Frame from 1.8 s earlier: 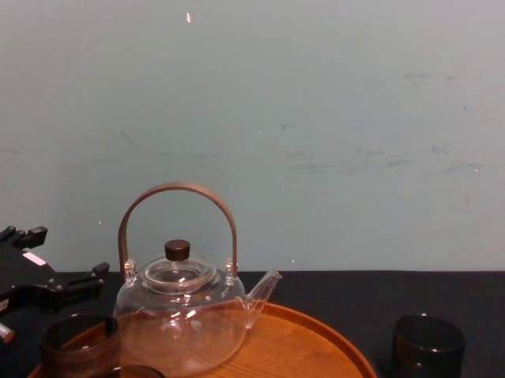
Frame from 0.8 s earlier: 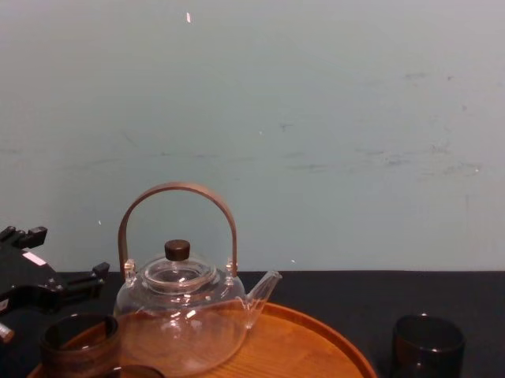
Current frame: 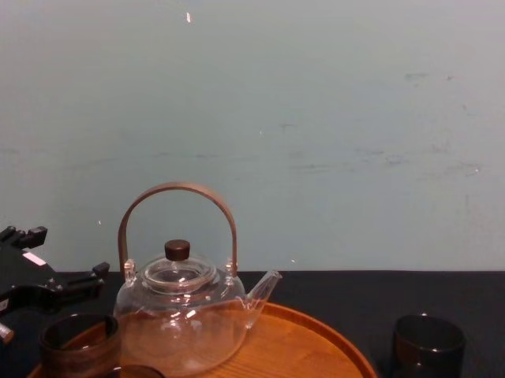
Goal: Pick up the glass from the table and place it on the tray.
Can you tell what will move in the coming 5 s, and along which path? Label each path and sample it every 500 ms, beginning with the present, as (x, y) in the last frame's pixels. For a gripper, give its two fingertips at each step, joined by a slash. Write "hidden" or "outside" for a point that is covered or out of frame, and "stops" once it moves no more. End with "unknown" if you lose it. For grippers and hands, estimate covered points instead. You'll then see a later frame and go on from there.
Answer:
smoky glass cup: hidden hidden hidden hidden hidden (474, 363) (413, 334) (341, 317) (283, 339) (259, 364) (255, 375)
right gripper: outside outside outside outside outside outside (397, 333)/(429, 285) (322, 315)/(358, 268) (263, 345)/(300, 292) (233, 376)/(271, 326) (230, 376)/(268, 354)

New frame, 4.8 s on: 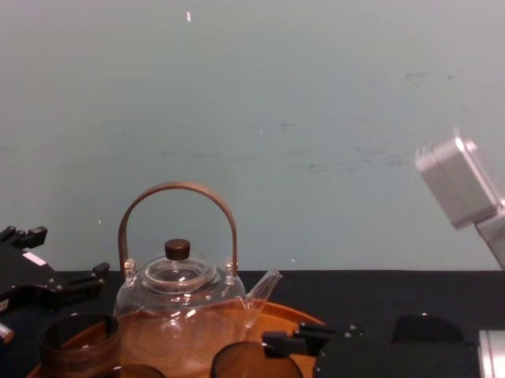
right gripper: (229, 376)/(267, 344) (232, 376)/(270, 369) (236, 376)/(275, 376) (232, 376)/(277, 373) (232, 376)/(277, 373) (250, 376)/(294, 371) (316, 376)/(356, 356) (422, 370)/(451, 314) (434, 375)/(461, 329) (438, 374)/(468, 336) (427, 365)/(467, 331)

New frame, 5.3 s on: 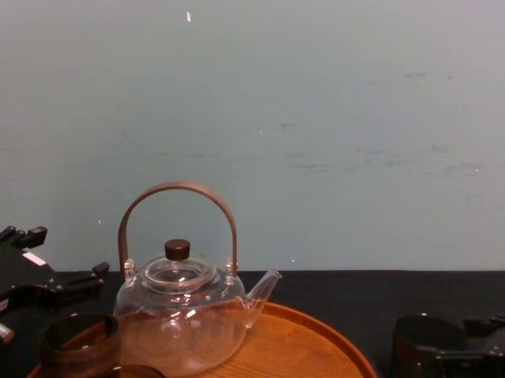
smoky glass cup: (428, 351) (428, 351) (428, 350) (429, 349) (410, 337) (378, 318) (346, 300) (321, 314) (303, 334) (306, 347) (305, 351)
right gripper: (421, 360)/(467, 328) (410, 358)/(455, 328) (403, 356)/(450, 328) (405, 355)/(450, 328) (388, 343)/(432, 314) (360, 323)/(401, 291) (331, 303)/(369, 268) (306, 318)/(344, 281) (287, 340)/(325, 302) (287, 354)/(325, 316) (287, 358)/(327, 318)

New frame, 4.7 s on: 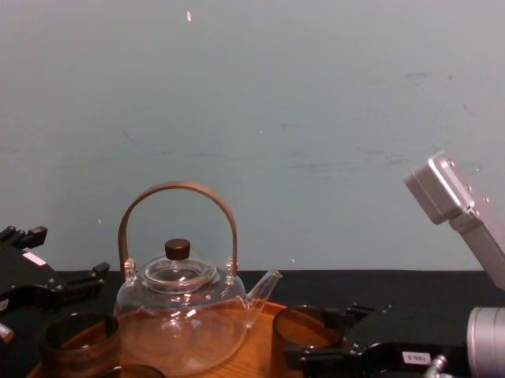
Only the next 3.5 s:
right gripper: (288, 358)/(326, 319) (287, 359)/(328, 317) (309, 353)/(350, 310) (348, 342)/(386, 299) (386, 331)/(421, 289) (429, 298)/(472, 269) (454, 279)/(503, 260) (451, 291)/(503, 272)

